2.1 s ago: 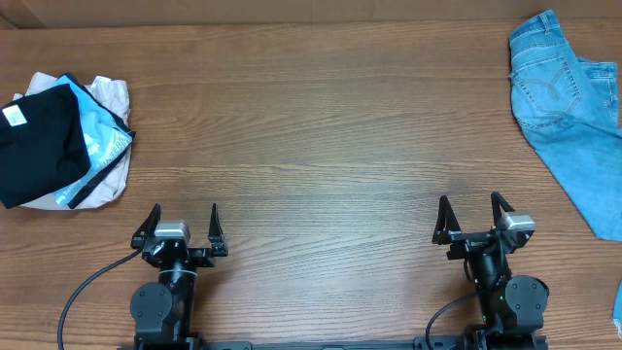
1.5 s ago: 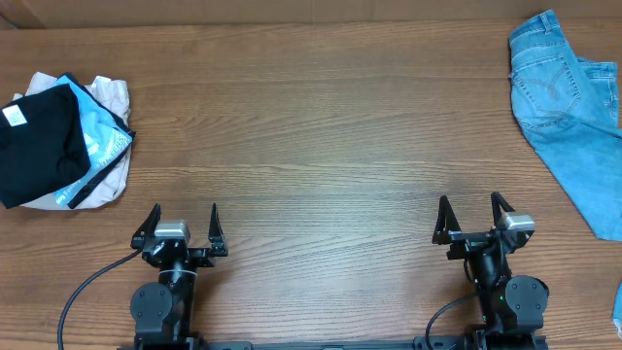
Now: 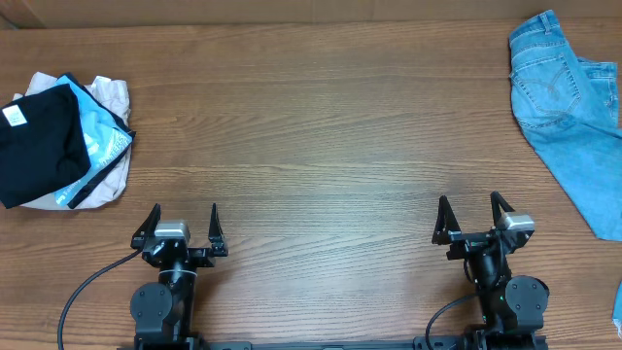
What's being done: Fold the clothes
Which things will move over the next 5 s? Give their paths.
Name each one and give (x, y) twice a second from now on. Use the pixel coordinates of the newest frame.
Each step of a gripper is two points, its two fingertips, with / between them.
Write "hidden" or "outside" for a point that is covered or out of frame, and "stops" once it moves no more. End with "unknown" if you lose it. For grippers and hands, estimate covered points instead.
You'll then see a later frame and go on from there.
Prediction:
blue jeans: (581, 134) (581, 134) (581, 134) (581, 134) (581, 134) (581, 134) (581, 134) (552, 138) (480, 170) (466, 179) (466, 181)
robot's left gripper: (161, 206)/(214, 205) (158, 206)/(211, 204) (150, 187)/(207, 184) (162, 179)/(216, 174) (162, 179)/(216, 174) (163, 179)/(216, 174) (162, 179)/(216, 174) (161, 175)/(215, 170) (159, 168)/(213, 163) stops
robot's right gripper: (441, 199)/(490, 194) (452, 192)/(502, 191) (463, 148)/(517, 154) (487, 93)/(541, 105) (561, 103)/(598, 135) (553, 115)/(578, 149) (555, 138)/(555, 138) (494, 116)/(494, 116) (406, 183)/(409, 183) (421, 130)/(456, 134) (405, 87)/(449, 75)

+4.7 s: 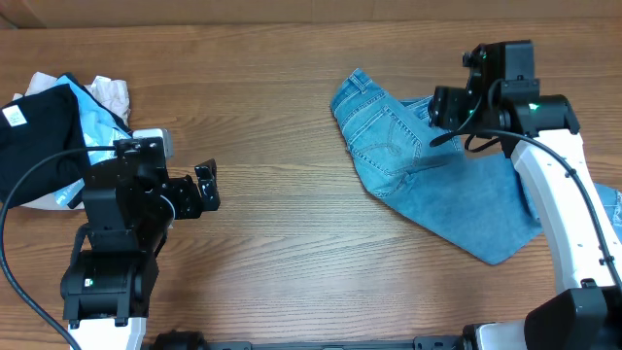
blue jeans: (466, 181) (466, 181) (466, 181) (464, 180) (461, 180) (457, 179) (396, 206) (381, 213) (381, 213) (338, 174) (285, 126)
robot's left gripper: (158, 168)/(213, 163) (159, 170)/(213, 165) (159, 170)/(213, 166) (162, 174)/(215, 168) (162, 174)/(216, 169) (162, 171)/(215, 166) (162, 169)/(215, 164) (174, 196)/(225, 191) (184, 194)/(227, 190) (203, 191)/(235, 192) (219, 166)/(221, 166)
robot's right gripper: (427, 107)/(464, 110) (390, 94)/(430, 77) (366, 111)/(397, 93) (364, 112)/(392, 95) (382, 106)/(382, 106) (375, 96)/(376, 96) (314, 176)/(326, 162) (363, 143)/(390, 128) (398, 133)/(432, 124) (398, 134)/(432, 125) (405, 126)/(441, 122)

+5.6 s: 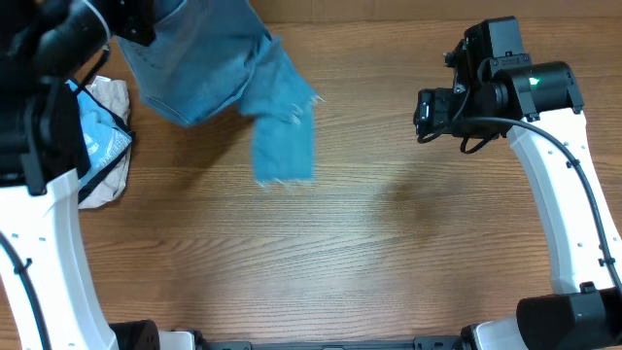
blue jeans: (222, 68) (222, 81) (232, 65) (275, 73) (400, 109) (352, 148) (316, 177) (321, 172) (311, 163) (305, 127) (348, 123)
robot's left gripper: outside outside outside outside (503, 46)/(504, 47) (309, 69)/(311, 70) (261, 88)/(263, 89) (245, 84)/(250, 86) (238, 83)/(243, 84) outside outside
robot's right gripper: (413, 123)/(455, 125) (385, 131)/(423, 121) (389, 122)/(431, 114) (442, 104)/(492, 119) (578, 121)/(618, 162) (504, 89)/(544, 108) (397, 124)/(434, 123) (380, 154)/(415, 155) (394, 159)/(394, 159) (479, 36)/(479, 36) (580, 26)/(580, 26)

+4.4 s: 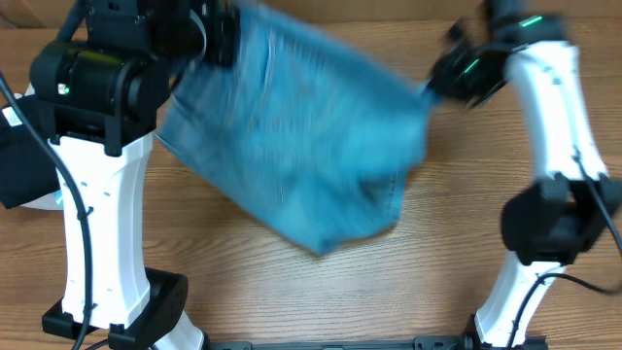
blue jeans: (296, 128) (339, 124) (382, 120) (415, 151) (422, 161) (420, 162) (419, 162) (419, 162) (419, 162) (416, 166) (414, 172)
robot's left gripper: outside/(225, 0) outside (225, 36)/(238, 40) (168, 50)/(184, 53) (204, 50)/(236, 59) (237, 48)/(275, 58) (310, 72)/(340, 80) (323, 102)/(351, 107) (328, 122)/(343, 123) (336, 142)/(336, 142) (338, 138)/(338, 138)
robot's right gripper: (433, 88)/(433, 88) (596, 12)/(596, 12) (521, 92)/(521, 92) (537, 145)/(537, 145) (519, 151)/(520, 152) (493, 195)/(499, 198) (481, 210)/(489, 215) (481, 208)/(489, 213) (481, 208)/(489, 213) (481, 207)/(489, 212) (487, 192)/(501, 201)

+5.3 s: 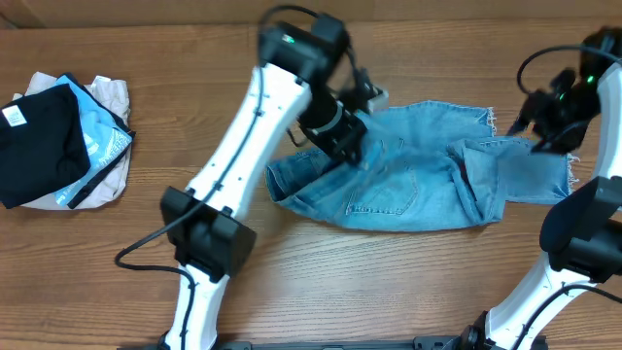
blue jeans: (416, 172) (419, 175) (420, 178) (420, 177) (422, 174) (440, 164) (444, 163) (444, 163) (442, 164) (435, 165) (426, 163)
robot's left gripper: (360, 165)/(360, 165) (375, 216)/(375, 216) (382, 228)/(382, 228) (382, 228)/(382, 228) (380, 227)/(380, 228) (379, 227)/(379, 227) (372, 223)/(372, 223) (369, 221)/(369, 221) (364, 218)/(364, 218) (307, 172)/(307, 172) (255, 146)/(256, 146)
robot's right gripper: (509, 129)/(533, 145) (498, 106)/(522, 121) (473, 112)/(498, 123) (467, 113)/(489, 121) (489, 109)/(489, 109) outside (600, 115)/(619, 135) (558, 176)/(580, 197) (542, 181)/(561, 201) (579, 178)/(594, 201) (614, 194)/outside

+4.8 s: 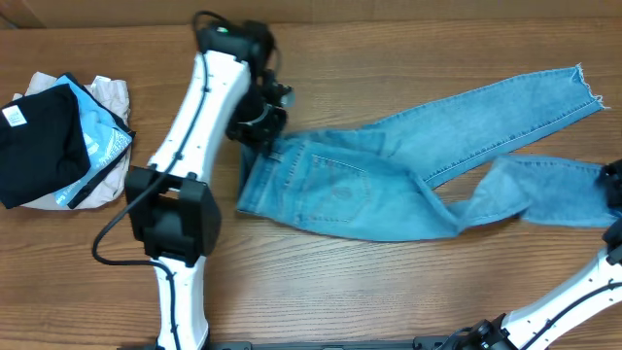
blue jeans: (428, 165) (423, 159) (418, 153) (413, 158) (400, 171) (385, 187) (385, 188) (385, 188) (385, 188) (374, 180) (347, 170)
robot's left gripper: (266, 151)/(267, 152) (234, 122)/(234, 122) (237, 117)/(239, 117) (243, 182)/(245, 183) (171, 182)/(206, 180) (205, 134)/(220, 132) (213, 142)/(226, 141) (231, 158)/(240, 158) (249, 188)/(252, 188) (242, 172)/(247, 171) (190, 138)/(196, 136)
robot's right gripper: (601, 185)/(615, 209) (619, 200)/outside (620, 200)/outside (620, 201)/outside (620, 201)/outside (619, 202)/outside outside (597, 95)/(620, 120) (529, 79)/(557, 97) stops

